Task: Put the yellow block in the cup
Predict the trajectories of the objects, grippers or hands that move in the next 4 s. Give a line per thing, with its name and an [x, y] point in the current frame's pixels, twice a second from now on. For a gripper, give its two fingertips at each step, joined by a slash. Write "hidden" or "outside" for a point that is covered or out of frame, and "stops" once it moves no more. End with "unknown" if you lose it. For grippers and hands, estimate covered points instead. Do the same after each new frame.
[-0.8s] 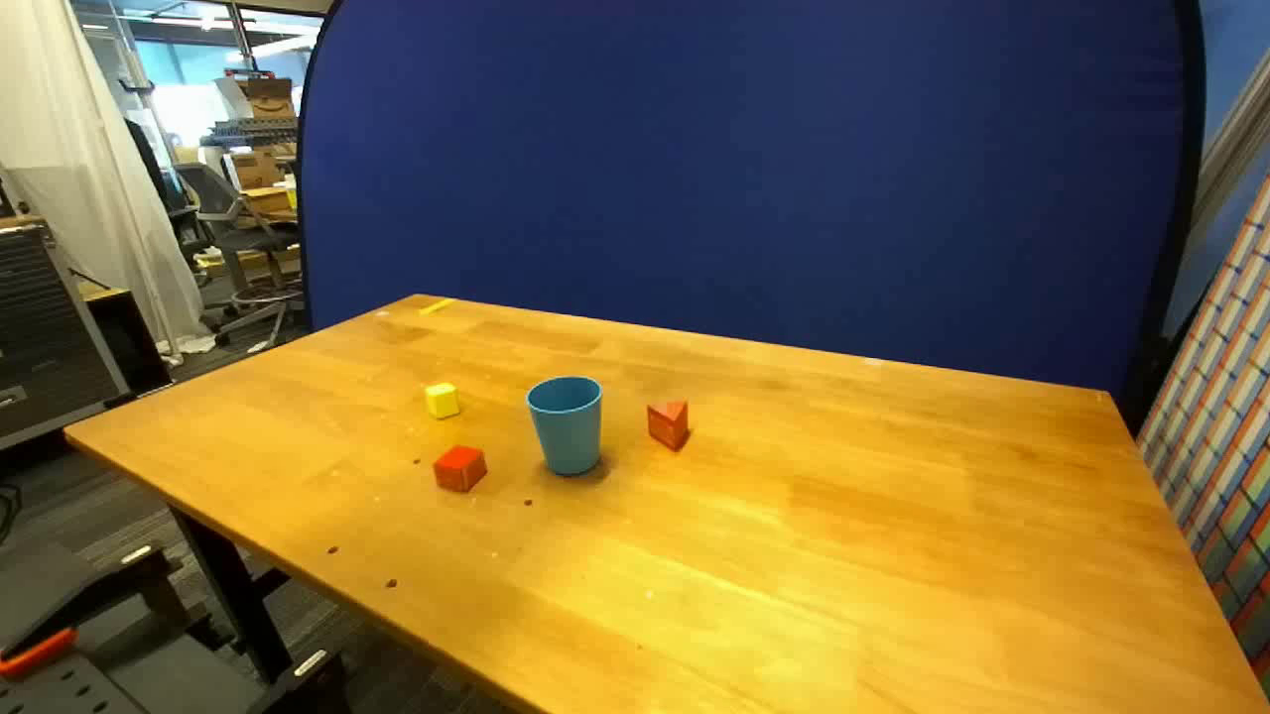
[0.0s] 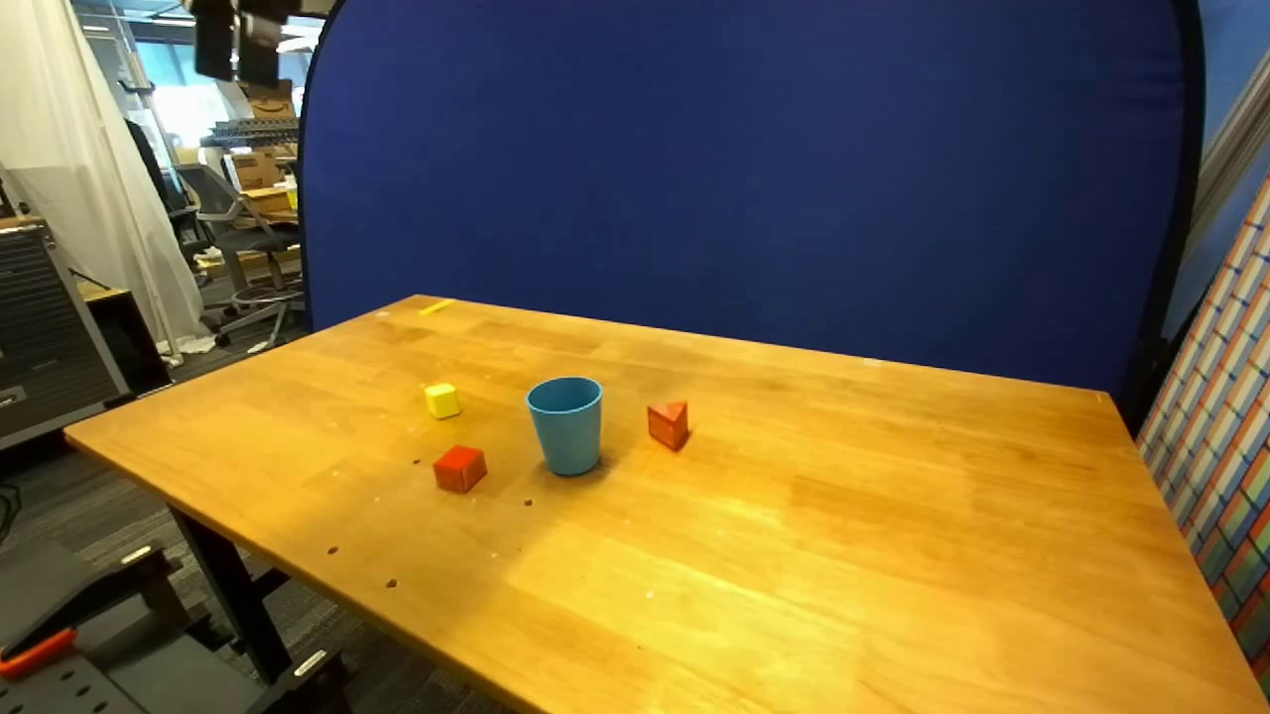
yellow block: [442, 401] [442, 401] [442, 401] [442, 401] [444, 392] [448, 371] [473, 328] [499, 310] [518, 329]
black robot gripper: [216, 75]/[260, 83] [303, 214]/[317, 206] [389, 353]/[375, 329] [417, 388]/[409, 364] [435, 400]/[433, 378] [435, 379]/[443, 362] [456, 336]/[469, 319] [479, 318]/[496, 299] [498, 337]/[517, 316]

